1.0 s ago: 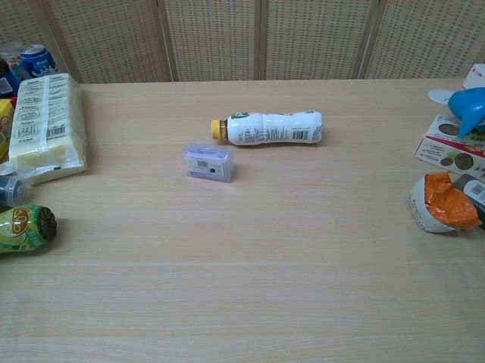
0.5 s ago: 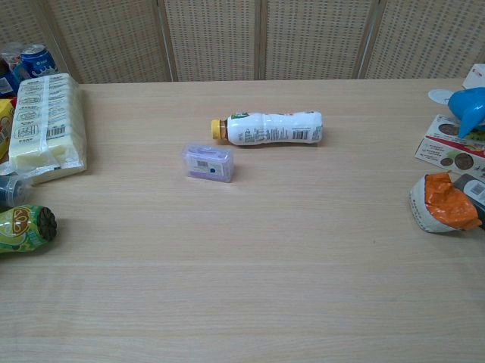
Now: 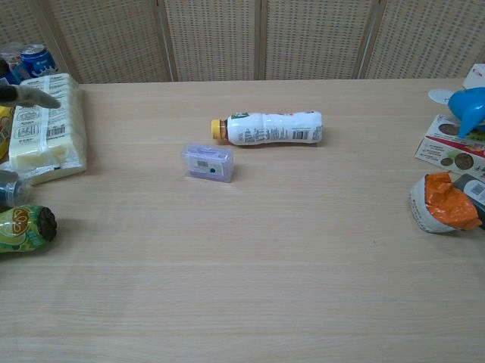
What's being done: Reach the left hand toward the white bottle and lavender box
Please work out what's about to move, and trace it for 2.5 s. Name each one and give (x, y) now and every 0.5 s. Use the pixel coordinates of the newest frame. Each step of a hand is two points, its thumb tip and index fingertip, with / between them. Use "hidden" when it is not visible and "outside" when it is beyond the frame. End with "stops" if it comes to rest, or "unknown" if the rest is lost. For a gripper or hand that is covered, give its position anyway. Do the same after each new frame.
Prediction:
lavender translucent box: (208, 163) (208, 163) (208, 163) (204, 154) (182, 110) hidden
left robot hand: (17, 177)/(60, 105) (133, 179)/(163, 122) (189, 180)/(212, 133) (203, 175)/(219, 137) (179, 127)/(189, 86) outside

